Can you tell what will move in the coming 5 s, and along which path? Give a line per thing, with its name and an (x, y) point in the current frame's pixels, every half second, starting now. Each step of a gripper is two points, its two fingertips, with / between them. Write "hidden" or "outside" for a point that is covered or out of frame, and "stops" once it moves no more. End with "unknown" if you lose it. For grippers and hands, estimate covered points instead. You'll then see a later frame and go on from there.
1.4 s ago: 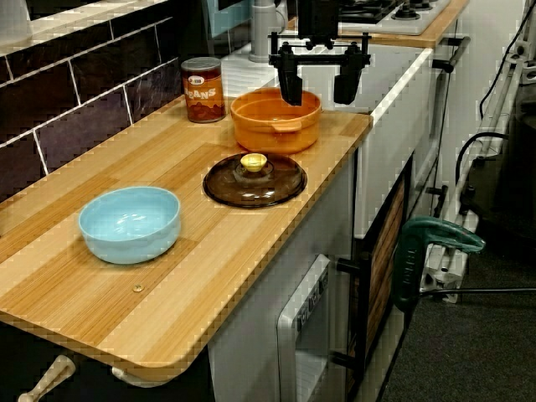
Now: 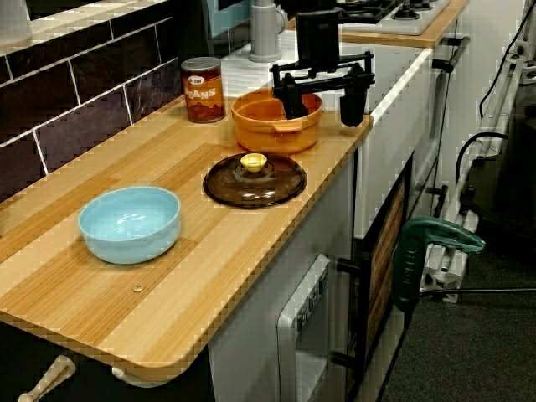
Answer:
orange pot: (276, 121) (273, 100) (271, 80) (268, 59) hidden hidden hidden (175, 10) (164, 59) (161, 94) (162, 121)
black robot gripper: (301, 127)/(350, 125) (303, 104)/(342, 103) (305, 81)/(334, 81) (308, 57)/(326, 60) outside outside outside outside (204, 85)/(221, 88) (204, 99)/(221, 102) (204, 123)/(221, 124)

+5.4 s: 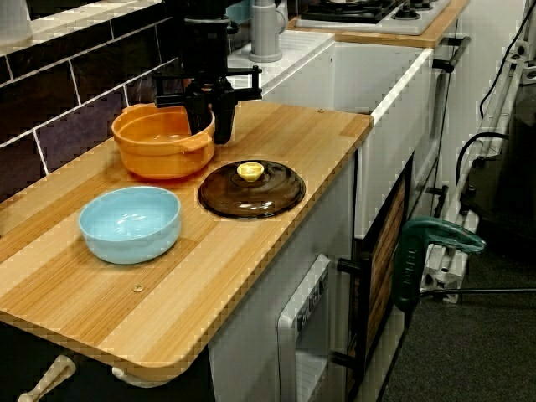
light blue bowl: (130, 224) (130, 224) (130, 224) (130, 224) (130, 224) (130, 224) (130, 224) (130, 224) (132, 224) (125, 195) (118, 167)
black robot gripper: (204, 142)/(221, 142) (191, 146)/(226, 145) (180, 148)/(227, 143) (175, 148)/(223, 134) (163, 160)/(212, 139) (142, 190)/(188, 163) (141, 208)/(183, 181) (148, 220)/(183, 197) (166, 224)/(183, 214) (159, 195)/(176, 186) (153, 166)/(169, 158)

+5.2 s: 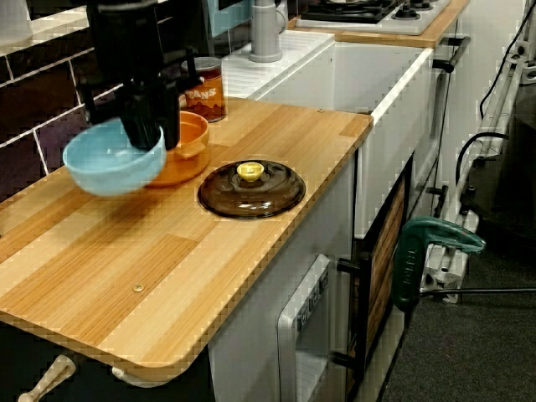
light blue bowl: (115, 156) (118, 109) (135, 67) (173, 32) (204, 48) (232, 76) (260, 105) (273, 119) (275, 122) stops
black robot gripper: (150, 154)/(167, 147) (153, 109)/(170, 103) (170, 69)/(188, 65) (208, 37)/(225, 35) (236, 53)/(253, 51) (263, 80)/(278, 80) (289, 107)/(303, 108) (291, 113)/(314, 112) (275, 106)/(314, 100) (257, 107)/(309, 96) (225, 142)/(277, 129)

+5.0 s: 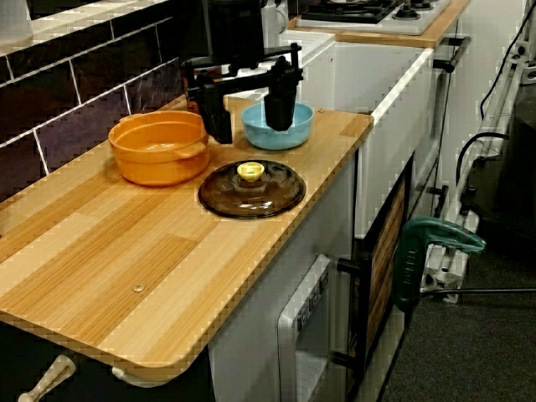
brown glass lid with yellow knob: (251, 189) (251, 189) (251, 189) (256, 189) (261, 188) (254, 163) (238, 123) (220, 92) (192, 98) (174, 105) (164, 113)
black robot gripper: (225, 142)/(277, 129) (227, 160)/(280, 147) (229, 178)/(283, 164) (240, 180)/(282, 169) (250, 182)/(280, 173) (244, 158)/(270, 150) (227, 116)/(254, 109) (208, 84)/(236, 78) (178, 91)/(207, 84) (160, 99)/(190, 92) (150, 107)/(179, 99)

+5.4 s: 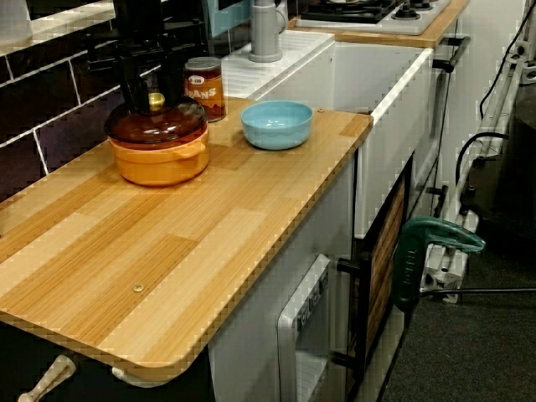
black robot gripper: (142, 113)/(171, 106) (143, 119)/(172, 111) (143, 123)/(178, 114) (141, 124)/(191, 113) (140, 121)/(194, 109) (140, 117)/(194, 105) (148, 111)/(202, 98) (167, 102)/(222, 88) (187, 105)/(233, 89) (206, 111)/(242, 93) (226, 117)/(251, 97)

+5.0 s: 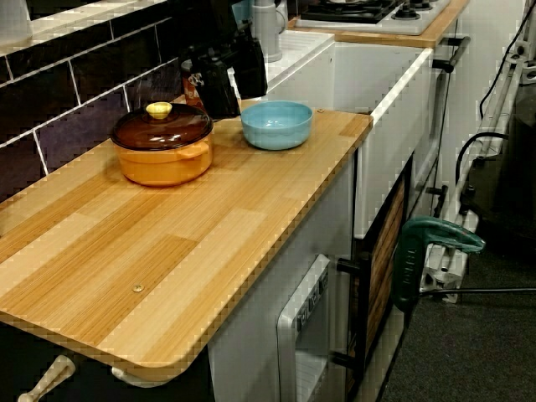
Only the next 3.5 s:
light blue bowl: (277, 125) (279, 125) (280, 126) (281, 128) (270, 139) (254, 153) (234, 166) (213, 180)
black robot gripper: (226, 117)/(251, 97) (257, 141)/(278, 115) (268, 157)/(288, 127) (251, 162)/(272, 131) (233, 178)/(256, 143) (214, 194)/(239, 157) (186, 204)/(213, 168) (159, 214)/(187, 180)

